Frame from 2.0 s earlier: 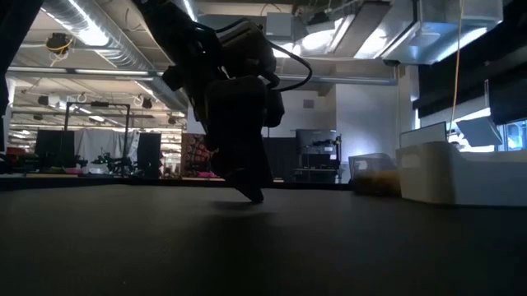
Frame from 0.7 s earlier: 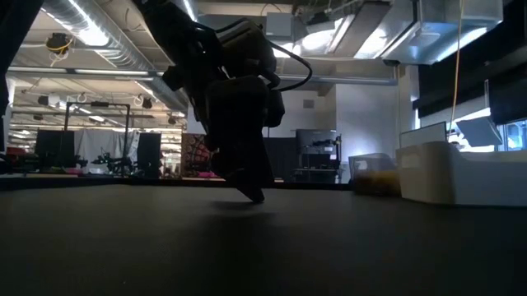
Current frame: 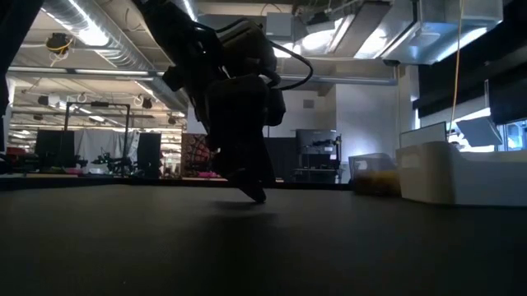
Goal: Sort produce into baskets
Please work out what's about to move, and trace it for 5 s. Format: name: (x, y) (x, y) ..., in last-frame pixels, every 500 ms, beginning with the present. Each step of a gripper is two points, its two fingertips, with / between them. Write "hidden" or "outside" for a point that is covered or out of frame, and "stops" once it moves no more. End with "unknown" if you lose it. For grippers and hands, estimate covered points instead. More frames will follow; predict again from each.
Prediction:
red toy tomato: hidden hidden hidden hidden hidden hidden hidden hidden hidden (156, 114) (217, 142)
left gripper: (271, 183)/(263, 201) (190, 128)/(202, 130) (109, 73)/(141, 58) (118, 64)/(143, 43) outside outside outside outside outside (169, 96)/(148, 98) (229, 129)/(212, 129)
right gripper: outside outside (489, 54)/(512, 66) (484, 60)/(510, 71) (466, 64)/(499, 77) (442, 70)/(483, 83) (440, 73)/(483, 85) (442, 75)/(487, 87) (440, 72)/(480, 85) (434, 66)/(464, 80) (430, 67)/(461, 79)

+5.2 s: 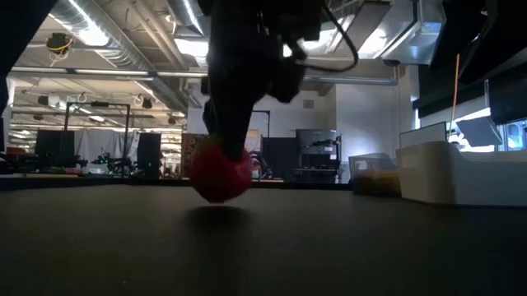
red toy tomato: (220, 171) (236, 174) (240, 175) (240, 175) (240, 175) (240, 175) (240, 175) (240, 175) (243, 175) (270, 163) (343, 113)
left gripper: (233, 161)/(219, 157) (254, 162)/(236, 157) (253, 146)/(240, 146) (193, 113)/(206, 115) (145, 89)/(176, 92) (140, 104)/(166, 103) (135, 119)/(157, 114) (132, 132)/(150, 124) (137, 133)/(153, 124) stops
right gripper: (430, 67)/(460, 80) (428, 68)/(458, 81) (427, 68)/(457, 80) (405, 67)/(437, 71) (377, 70)/(410, 70) (324, 91)/(351, 97) (272, 112)/(293, 124) (231, 136)/(248, 150) (239, 165)/(258, 165) (266, 158)/(274, 153) (343, 111)/(331, 105)

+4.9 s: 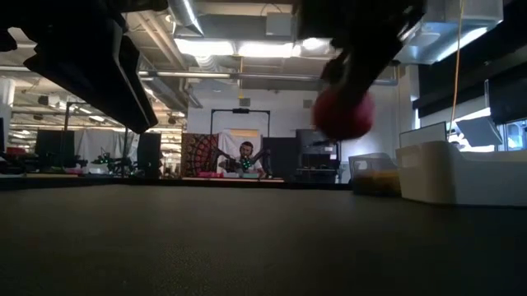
left gripper: (140, 133)/(154, 124) (142, 132)/(156, 123) (145, 131)/(159, 123) (150, 131)/(161, 124) (154, 132)/(164, 125) stops
right gripper: (343, 111)/(331, 105) outside outside outside outside outside outside (506, 105)/(525, 115) (499, 119)/(521, 119) (497, 123)/(520, 120) (496, 123)/(522, 131)

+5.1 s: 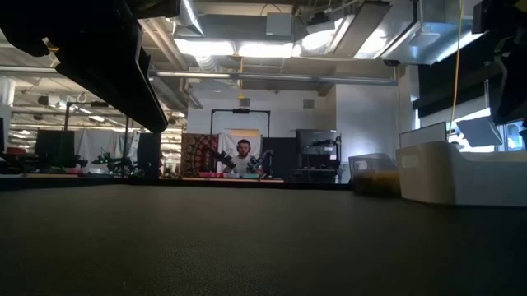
left gripper: (158, 132)/(166, 127) (158, 132)/(166, 127) (162, 119)/(169, 114) (173, 86)/(179, 82) (187, 35)/(192, 32) (193, 33)/(200, 30) (183, 36)/(178, 37) (162, 37)/(125, 45) (150, 40)/(110, 58) (149, 46)/(110, 74) (138, 57)/(104, 89)
right gripper: (496, 123)/(523, 133) (496, 123)/(519, 139) (491, 110)/(511, 128) (478, 78)/(494, 89) (403, 72)/(414, 74) (373, 86)/(376, 90) (374, 68)/(379, 87) (387, 39)/(412, 68) (408, 65)/(439, 101) (404, 112)/(448, 140) (408, 108)/(445, 138)

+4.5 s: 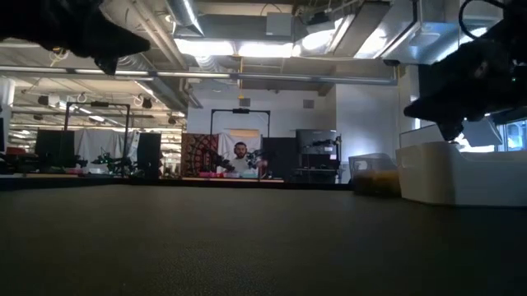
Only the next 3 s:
left gripper: (149, 46)/(110, 74) (138, 57)/(104, 89) (132, 64)/(100, 100) stops
right gripper: (404, 112)/(448, 140) (408, 108)/(445, 138) (411, 106)/(444, 134) (413, 105)/(444, 128) stops

